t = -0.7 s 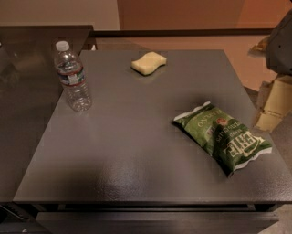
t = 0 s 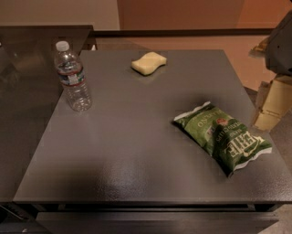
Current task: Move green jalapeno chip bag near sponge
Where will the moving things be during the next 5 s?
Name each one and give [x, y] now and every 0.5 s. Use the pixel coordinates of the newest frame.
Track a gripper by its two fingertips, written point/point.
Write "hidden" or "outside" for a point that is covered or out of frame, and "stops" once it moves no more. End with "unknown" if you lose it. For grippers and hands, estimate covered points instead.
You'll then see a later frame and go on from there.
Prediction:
green jalapeno chip bag: [223, 138] [223, 138] [223, 138] [223, 138] [223, 138] [223, 138] [224, 134] [226, 129] [225, 114] [222, 94] [218, 75]
robot gripper: [255, 128]/[250, 54] [236, 132]/[253, 61] [220, 133]/[249, 75] [209, 137]/[239, 87] [204, 140]/[233, 97] [202, 143]/[229, 106] [204, 140]/[226, 112] [210, 132]/[223, 117] [212, 116]/[221, 105] [210, 97]/[219, 86] [207, 78]/[214, 68]

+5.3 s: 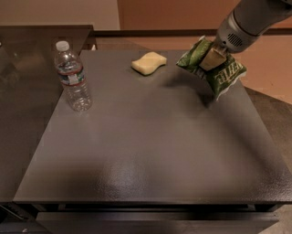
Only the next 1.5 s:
green jalapeno chip bag: [211, 66] [203, 63] [195, 62] [188, 60]
robot gripper: [202, 70]/[209, 60] [194, 66]/[201, 57] [188, 65]/[194, 57] [181, 63]/[187, 55]

